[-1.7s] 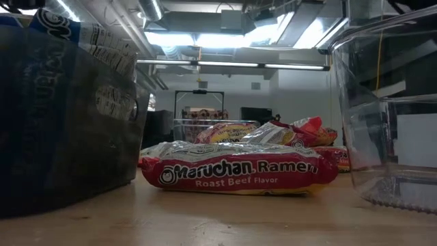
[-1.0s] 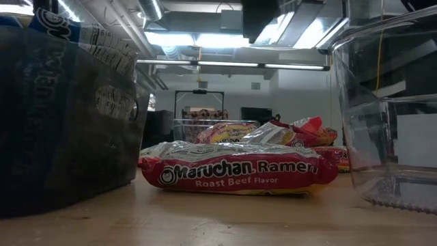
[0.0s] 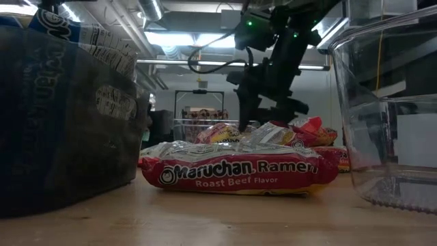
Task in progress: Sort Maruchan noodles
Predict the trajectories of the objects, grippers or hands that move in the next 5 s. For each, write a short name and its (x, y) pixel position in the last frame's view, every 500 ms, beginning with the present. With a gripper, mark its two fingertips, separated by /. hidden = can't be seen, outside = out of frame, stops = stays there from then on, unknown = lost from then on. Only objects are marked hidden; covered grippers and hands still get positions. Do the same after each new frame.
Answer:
dark red ramen packet: (227, 137) (224, 114) (222, 91) (252, 77) (333, 76) (413, 75) (423, 150) (425, 167) stops
dark red ramen packet: (278, 140) (277, 141) (276, 141) (275, 141) (275, 141) (275, 141) (275, 141) (275, 141) (275, 141) (267, 145) (257, 149)
robot's left gripper: outside (97, 3)/outside (97, 5)/outside stops
robot's right gripper: (239, 131)/(264, 139) (231, 145)/(250, 154) (228, 128)/(229, 128) (275, 19)/(275, 19) outside outside outside (344, 26)/(351, 49) (258, 108)/(271, 118) (250, 146)/(262, 152) (256, 150)/(257, 151)

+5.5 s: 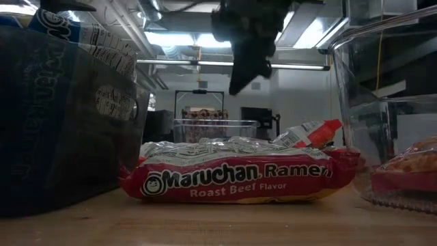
dark red ramen packet: (425, 167) (425, 167) (425, 167) (425, 167) (425, 167) (425, 167) (425, 167) (425, 169) (425, 170) (425, 172) (408, 167)
dark red ramen packet: (247, 154) (248, 153) (249, 152) (248, 120) (245, 77) hidden (420, 72) (425, 89) (431, 110) (436, 131) (429, 121)
orange ramen packet: (306, 138) (309, 139) (316, 140) stops
clear plastic bin: (420, 113) (420, 113) (420, 113) (420, 113) (420, 113) (420, 113) (420, 113) (420, 113) (420, 113) (420, 113) (406, 118)
robot's right gripper: (232, 93)/(232, 93) (239, 135)/(235, 146) (253, 167)/(252, 166) (243, 151)/(243, 151) (254, 62)/(254, 62) outside outside outside outside outside outside

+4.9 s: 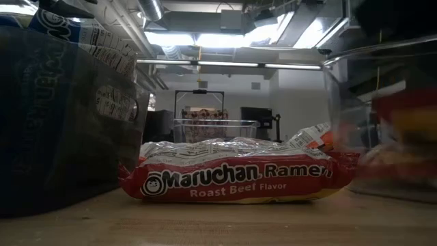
dark red roast beef ramen packet: (239, 174) (239, 174) (239, 174) (239, 174) (239, 174) (235, 172) (231, 167) (235, 160) (230, 153) (226, 166) (230, 165)
robot's right gripper: outside (368, 20)/(354, 32) (244, 14)/(241, 49) (215, 34)/(213, 61) (235, 68)/(225, 94) (229, 184)/(224, 164) (224, 190)/(225, 159) (235, 179)/(234, 165) (215, 113)/(215, 113) (246, 92)/(241, 93) (282, 203)/(274, 167)

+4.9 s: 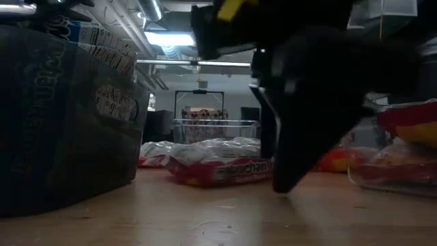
orange ramen packet: (318, 140) (318, 140) (318, 140) (318, 140) (318, 140) (314, 142) (307, 146) (296, 149) (282, 150) (264, 134) (242, 107)
robot's left gripper: (92, 19)/(94, 6) (92, 20)/(94, 6) (92, 20)/(94, 6) (93, 12)/outside (93, 10)/outside (93, 11)/outside (94, 12)/outside (95, 14)/outside stops
robot's right gripper: (282, 199)/(270, 164) (254, 130)/(252, 120) (270, 64)/(278, 69) outside/(306, 16) (308, 68)/(325, 81) (307, 116)/(334, 121) (293, 137)/(321, 148) (292, 143)/(319, 154) (279, 156)/(299, 167) (269, 140)/(270, 141) (232, 75)/(232, 75)

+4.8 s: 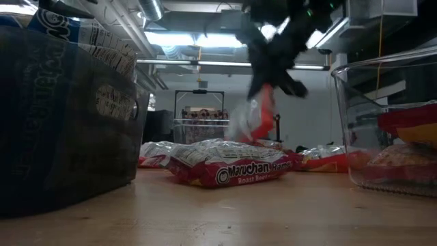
orange ramen packet: (251, 118) (229, 92) (226, 107) (230, 133) (232, 138) stops
dark red ramen packet: (254, 152) (254, 152) (254, 152) (254, 152) (254, 152) (254, 152) (255, 152) (258, 153) (261, 153) (265, 149) (276, 109)
robot's right gripper: (248, 101)/(248, 102) (227, 63)/(227, 63) (218, 102)/(218, 103) (226, 102)/(237, 106) (240, 86)/(247, 87) (256, 108)/(259, 110) (260, 141)/(261, 138) (259, 142)/(262, 132) (260, 164)/(263, 148) (267, 157)/(269, 152) (265, 107)/(265, 107)

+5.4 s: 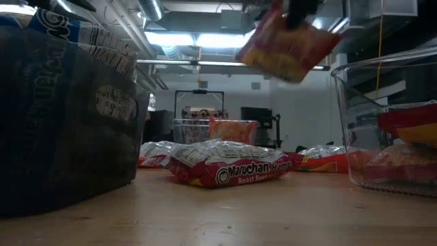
dark red roast beef ramen packet: (231, 165) (231, 165) (231, 165) (231, 165) (231, 165) (228, 167) (229, 159) (296, 98) (362, 37) (409, 54) (433, 85)
dark red ramen packet: (409, 165) (409, 165) (409, 165) (409, 165) (409, 165) (409, 165) (409, 165) (409, 165) (409, 165) (409, 165) (431, 166)
dark red ramen packet: (288, 45) (382, 36) (411, 101) (411, 101) (411, 101) (411, 101) (411, 101) (411, 101) (411, 101) (411, 106) (432, 114)
clear plastic bin: (412, 122) (412, 122) (412, 122) (412, 122) (412, 122) (412, 122) (412, 122) (412, 122) (412, 122) (412, 122) (432, 123)
robot's right gripper: (290, 31)/(290, 31) outside outside outside (232, 94)/(252, 107) (219, 160)/(246, 172) (234, 165)/(235, 165) (239, 90)/(239, 90) (335, 11)/(335, 11) (423, 38)/(423, 38) outside

